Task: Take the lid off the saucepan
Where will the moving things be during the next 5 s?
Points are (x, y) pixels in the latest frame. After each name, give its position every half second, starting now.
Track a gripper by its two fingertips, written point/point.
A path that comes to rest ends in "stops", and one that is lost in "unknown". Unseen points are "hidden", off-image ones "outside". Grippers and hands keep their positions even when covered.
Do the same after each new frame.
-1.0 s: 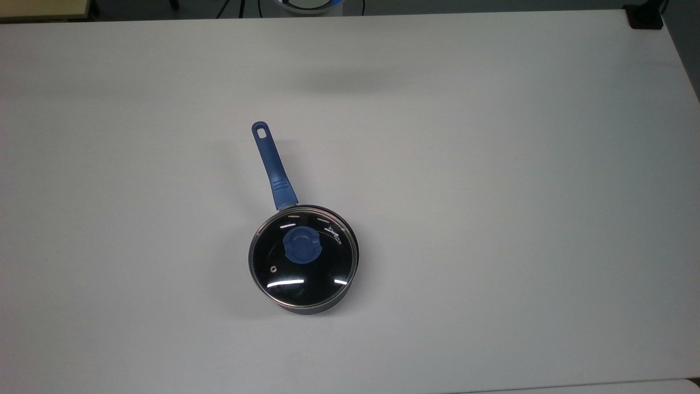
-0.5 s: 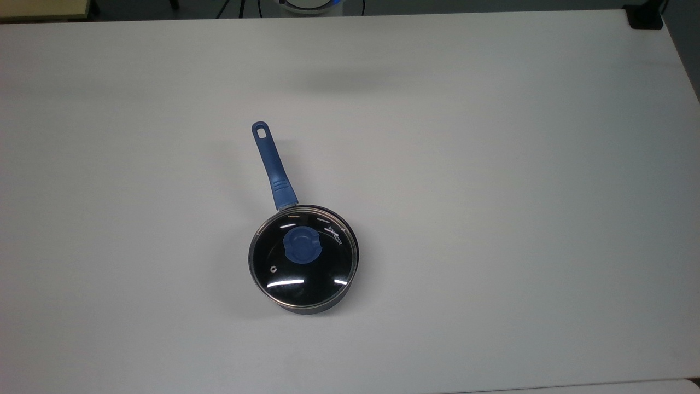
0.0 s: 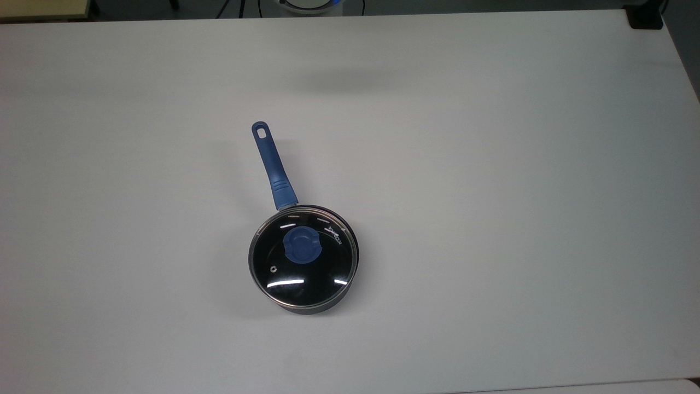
glass lid with blue knob: (303, 255) (303, 255) (303, 255) (303, 255) (303, 255) (303, 255) (303, 256) (302, 256) (299, 247) (288, 204) (255, 113)
gripper: outside outside (217, 5)/(279, 8) (186, 67)/(251, 73) (228, 150)/(282, 175) (276, 194)/(306, 229) (286, 228)/(305, 261) (287, 247)/(304, 272) (284, 248)/(300, 271) (279, 206)/(300, 229) (254, 105)/(287, 118)

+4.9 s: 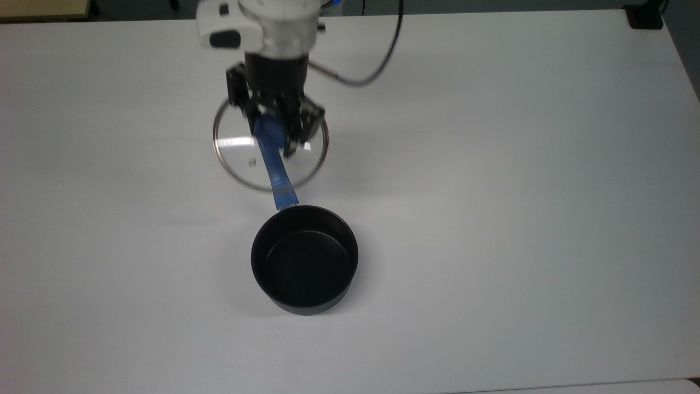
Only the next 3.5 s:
glass lid with blue knob: (270, 141) (217, 55) (167, 43) (194, 95) (228, 109) (240, 111) stops
gripper: (258, 139)/(287, 157) (204, 50)/(240, 51) (158, 48)/(188, 42) (187, 100)/(214, 97) (220, 111)/(246, 108) (215, 107)/(257, 103) (198, 55)/(246, 56) outside

